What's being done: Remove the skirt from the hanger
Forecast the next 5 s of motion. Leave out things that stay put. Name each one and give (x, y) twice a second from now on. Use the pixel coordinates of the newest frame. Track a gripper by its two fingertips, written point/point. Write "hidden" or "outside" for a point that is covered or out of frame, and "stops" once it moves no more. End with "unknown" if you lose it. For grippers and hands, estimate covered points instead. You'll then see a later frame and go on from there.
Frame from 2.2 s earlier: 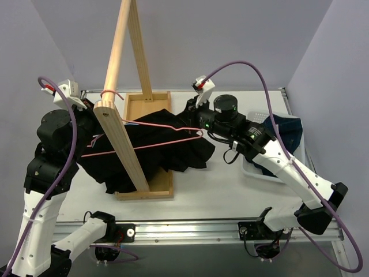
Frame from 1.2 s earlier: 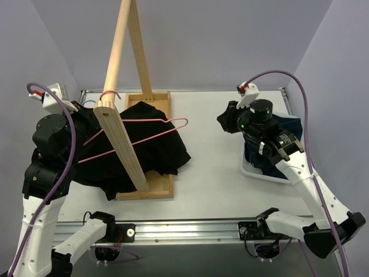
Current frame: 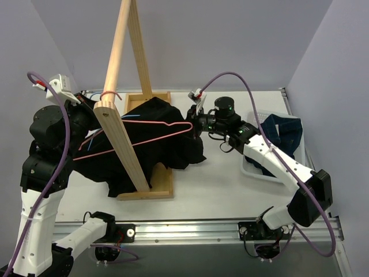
black skirt: (138, 145) (147, 144) (170, 150) (172, 158) (169, 162) (167, 165) (169, 159) (213, 125) (260, 116) (289, 111) (293, 117)
blue wire hanger: (118, 128) (127, 128) (131, 110) (139, 106) (143, 106) (137, 96) (133, 91) (127, 109) (125, 123) (125, 130) (124, 133)
robot's left gripper: (107, 103)/(108, 102) (110, 105)/(110, 105) (115, 104)/(116, 104) (109, 96)/(109, 96) (123, 91)/(123, 91) (114, 80)/(114, 80) (112, 67)/(113, 67) (110, 83)/(111, 82) (113, 97)/(113, 96) (115, 101)/(116, 101) (114, 108)/(115, 108)
robot's right gripper: (174, 131)/(174, 130) (189, 123)/(189, 123) (226, 122)/(226, 122) (213, 134)/(213, 134) (197, 138)/(197, 138) (188, 147)/(188, 147) (199, 150)/(199, 150) (243, 84)/(243, 84) (312, 60)/(312, 60) (348, 42)/(348, 42) (347, 41)/(347, 41)

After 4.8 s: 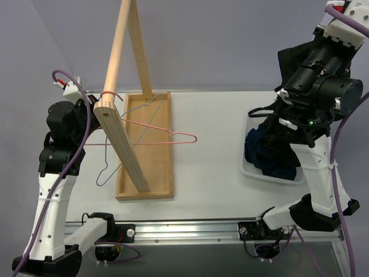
black skirt: (300, 104) (285, 133) (278, 146) (265, 132) (268, 139) (269, 144) (263, 148) (262, 147) (261, 147) (269, 149) (288, 148)
white plastic basket: (273, 147) (273, 147) (273, 147) (273, 147) (273, 147) (273, 147) (273, 147) (273, 147) (273, 147) (277, 146) (289, 145)
dark blue denim garment: (276, 144) hidden hidden hidden hidden hidden hidden (276, 144) (276, 144) (279, 144) (291, 144)
robot's left gripper: (114, 107)/(115, 107) (116, 107)/(117, 107) (119, 107)/(119, 107) stops
robot's right gripper: (356, 28)/(356, 28) (326, 83)/(326, 83) (289, 116)/(289, 116) (263, 89)/(263, 89) (305, 115)/(305, 115) (302, 126)/(302, 126) (272, 146)/(283, 154) (263, 118)/(283, 129) (236, 134)/(251, 141) (259, 143)/(260, 143) (276, 150)/(278, 152)

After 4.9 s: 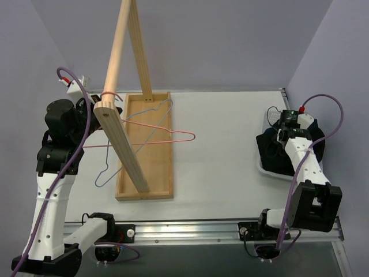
blue wire hanger: (127, 134) (128, 132) (131, 131) (136, 131) (138, 131) (137, 126) (137, 116) (132, 104) (128, 97) (132, 100) (142, 112)
robot's left gripper: (120, 108)/(121, 108) (124, 106)/(125, 106) (127, 104)/(128, 104) (135, 106)/(136, 106) (138, 106)/(138, 106) (119, 105)/(136, 103) (72, 114)/(94, 102) (51, 124)/(74, 108) (63, 119)/(86, 107) (65, 117)/(88, 105) (66, 119)/(89, 108)
robot's right gripper: (281, 144)/(283, 145) (267, 145)/(284, 157) (236, 105)/(256, 112) (187, 123)/(196, 117) (180, 125)/(180, 125) (176, 122)/(176, 122) (174, 114)/(174, 114) (160, 94)/(160, 94) (162, 93)/(162, 93) (170, 91)/(170, 91) (182, 103)/(182, 103)

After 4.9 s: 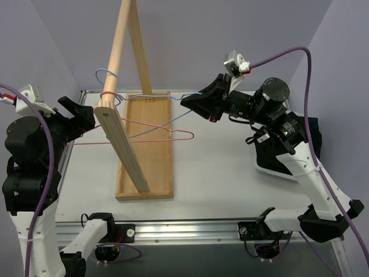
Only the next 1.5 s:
blue wire hanger: (141, 112) (144, 115) (132, 113) (138, 115)
pink wire hanger: (127, 130) (130, 132) (132, 129) (138, 131)
robot's left gripper: (68, 118)/(91, 107) (61, 128)/(84, 117) (67, 145)/(89, 133) (68, 155)/(89, 142)
robot's right gripper: (181, 101)/(181, 101) (188, 112)/(188, 112) (195, 125)/(211, 120) (232, 140)/(255, 143)

